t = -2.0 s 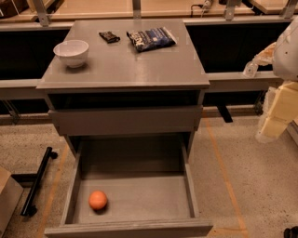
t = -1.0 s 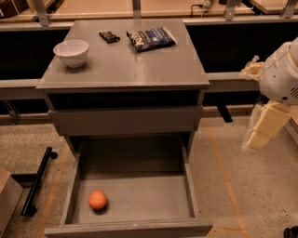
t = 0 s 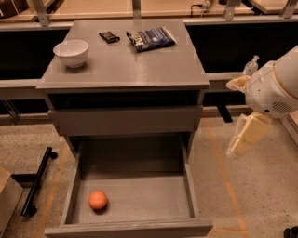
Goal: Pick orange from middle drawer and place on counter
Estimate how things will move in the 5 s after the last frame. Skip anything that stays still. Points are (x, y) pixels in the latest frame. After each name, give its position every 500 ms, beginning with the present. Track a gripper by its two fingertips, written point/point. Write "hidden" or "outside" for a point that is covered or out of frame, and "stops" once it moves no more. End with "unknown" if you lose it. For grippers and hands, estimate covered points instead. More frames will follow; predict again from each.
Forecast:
robot gripper: (227, 86)/(230, 156) (212, 99)/(213, 164) (197, 112)/(197, 173) (187, 121)/(185, 180) (187, 125)/(182, 183) (171, 128)/(166, 181) (163, 130)/(158, 180) (164, 131)/(159, 181) (153, 135)/(149, 184) (137, 144)/(134, 190) (132, 148)/(130, 193)

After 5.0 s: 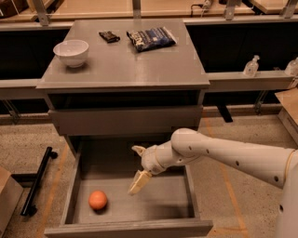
orange: (98, 200) (98, 200) (98, 200) (98, 200) (98, 200) (98, 200) (98, 200) (97, 199) (95, 195) (98, 191) (110, 181)
robot gripper: (132, 148)/(130, 193) (125, 149)/(124, 194) (115, 152)/(115, 197) (110, 157)/(110, 201) (109, 160)/(109, 205) (104, 164)/(105, 208) (101, 170)/(101, 212) (96, 177)/(96, 213) (93, 185)/(92, 207) (95, 181)/(94, 203) (105, 170)/(106, 192)

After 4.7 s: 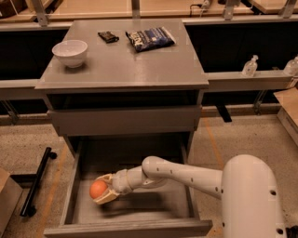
orange: (99, 190) (115, 177) (136, 151) (153, 125) (154, 121) (154, 114) (155, 92) (155, 69) (157, 59) (153, 58) (153, 53)
robot gripper: (96, 179)/(95, 201) (110, 166)/(111, 188) (129, 140)/(132, 164) (145, 114)/(149, 140) (146, 110)/(150, 136) (147, 103)/(150, 129) (148, 80)/(151, 107) (148, 56)/(152, 85) (151, 46)/(153, 77) (148, 45)/(149, 73) (150, 41)/(149, 67)

